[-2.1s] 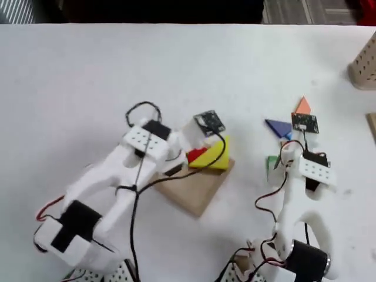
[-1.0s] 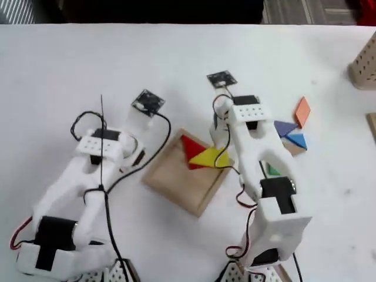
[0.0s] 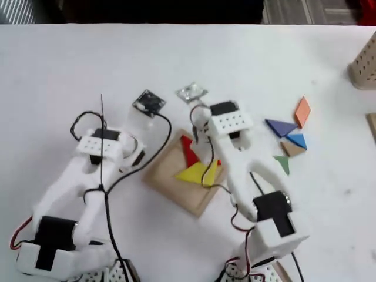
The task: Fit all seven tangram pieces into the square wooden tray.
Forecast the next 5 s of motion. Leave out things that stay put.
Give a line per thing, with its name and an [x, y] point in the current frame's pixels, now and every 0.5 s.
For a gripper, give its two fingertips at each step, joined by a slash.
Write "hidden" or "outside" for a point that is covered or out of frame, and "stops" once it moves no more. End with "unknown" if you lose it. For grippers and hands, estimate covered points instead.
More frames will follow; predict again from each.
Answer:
yellow large triangle: [200, 173] [195, 178] [187, 179] [180, 176] [176, 172] [174, 169] [172, 165] [171, 163] stops
left gripper: [139, 148]/[145, 153] [139, 148]/[145, 153] [139, 148]/[145, 153] [138, 149]/[143, 153] [134, 147]/[140, 152] [129, 144]/[135, 148] [125, 142]/[131, 146] [129, 147]/[135, 151] [132, 151]/[138, 154] [130, 148]/[136, 151] [145, 151]/[151, 154]
right gripper: [204, 163]/[210, 160] [195, 178]/[201, 175] [189, 191]/[194, 187] [186, 196]/[191, 192] [181, 193]/[186, 189] [173, 186]/[178, 183] [169, 179]/[175, 176] [181, 169]/[187, 166] [199, 160]/[206, 157] [258, 160]/[266, 160] [274, 181]/[281, 183]

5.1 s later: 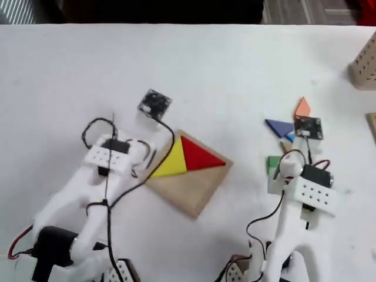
yellow large triangle: [170, 161] [170, 161] [170, 161] [170, 161] [170, 161] [170, 161] [170, 161] [170, 161] [171, 161] [172, 160] [157, 160]
red large triangle: [199, 155] [199, 155] [199, 155] [199, 155] [199, 155] [199, 155] [199, 155] [199, 155] [199, 154] [199, 153] [173, 140]
square wooden tray: [187, 173] [187, 173] [187, 173] [187, 173] [187, 173] [187, 173] [187, 173] [187, 173] [187, 172] [188, 172] [177, 160]
left gripper: [149, 152]/[154, 155] [179, 174]/[185, 178] [196, 176]/[201, 181] [198, 169]/[203, 173] [194, 177]/[199, 181] [188, 209]/[192, 214] [172, 216]/[172, 226] [175, 211]/[174, 225] [178, 205]/[178, 217] [182, 199]/[182, 210] [194, 187]/[196, 196]
right gripper: [274, 187]/[281, 189] [274, 187]/[281, 189] [275, 188]/[282, 190] [277, 189]/[284, 190] [278, 188]/[285, 190] [280, 188]/[287, 190] [292, 190]/[298, 194] [312, 194]/[318, 199] [314, 194]/[320, 199] stops

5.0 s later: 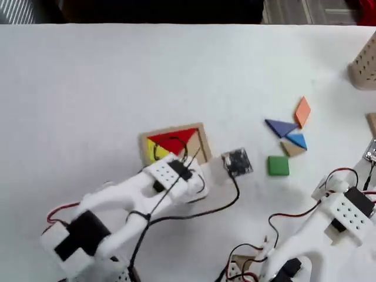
red large triangle: [173, 140] [169, 140] [170, 143] [171, 146] stops
square wooden tray: [177, 160] [172, 159] [170, 162] [169, 165] stops
orange parallelogram: [303, 112] [303, 112] [303, 112] [303, 112] [303, 112] [303, 112] hidden [291, 121] hidden hidden hidden
dark purple medium triangle: [281, 127] [281, 127] [281, 127] [281, 127] [281, 127] [281, 127] [281, 127] [276, 128] [269, 129] [264, 134] [262, 140]
left gripper: [194, 187]/[196, 196] [190, 185]/[192, 196] [174, 182]/[180, 193] [159, 180]/[168, 190] [141, 174]/[156, 181] [120, 163]/[145, 164] [112, 159]/[141, 157] stops
right gripper: [317, 194]/[323, 199] [317, 194]/[323, 199] [320, 190]/[326, 194] [323, 185]/[329, 189] [318, 167]/[328, 171] [302, 128]/[318, 135] [292, 109]/[313, 118] [287, 112]/[309, 120] [279, 118]/[302, 123] [276, 124]/[299, 128] [277, 131]/[298, 135]

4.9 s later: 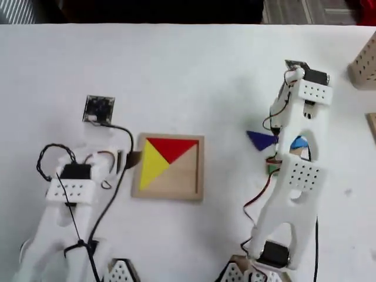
orange parallelogram: hidden hidden [286, 143] [285, 142] [284, 140] [269, 144] [233, 155] [197, 166] [190, 166] [196, 163] [196, 163]
left gripper: [112, 159]/[142, 157] [113, 159]/[143, 157] [113, 159]/[143, 157] [113, 159]/[143, 157] [113, 159]/[143, 157] [113, 159]/[143, 157] [113, 159]/[143, 157] [113, 159]/[143, 157] [113, 159]/[143, 157] [113, 159]/[143, 157] [143, 164]/[169, 167]
right gripper: [277, 130]/[298, 134] [278, 135]/[297, 138] [275, 139]/[294, 143] [275, 137]/[292, 141] [275, 134]/[291, 139] [261, 138]/[276, 141] [226, 152]/[240, 150] [190, 166]/[204, 158] [181, 170]/[198, 160] [220, 153]/[241, 147] [258, 175]/[272, 175]

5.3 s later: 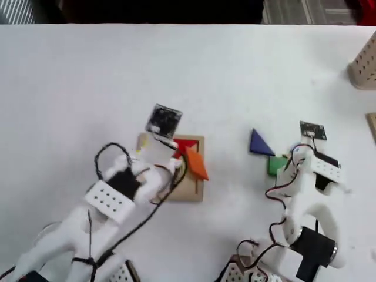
left gripper: [161, 167]/[184, 173] [193, 167]/[222, 173] [195, 168]/[226, 175] [194, 168]/[225, 176] [192, 167]/[223, 176] [193, 163]/[215, 170] [194, 159]/[206, 162] [193, 160]/[203, 164] [193, 162]/[201, 165] [193, 165]/[202, 170] [201, 176]/[210, 180]

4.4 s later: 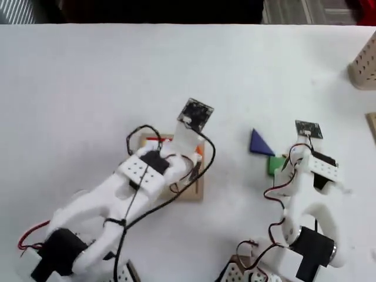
left gripper: [190, 163]/[199, 167] [203, 176]/[212, 181] [192, 173]/[200, 177] [188, 165]/[197, 169] [182, 172]/[190, 176] [179, 165]/[187, 169] [182, 162]/[190, 165] [179, 160]/[188, 164] [174, 161]/[182, 165] [186, 172]/[194, 177] [188, 172]/[196, 177]

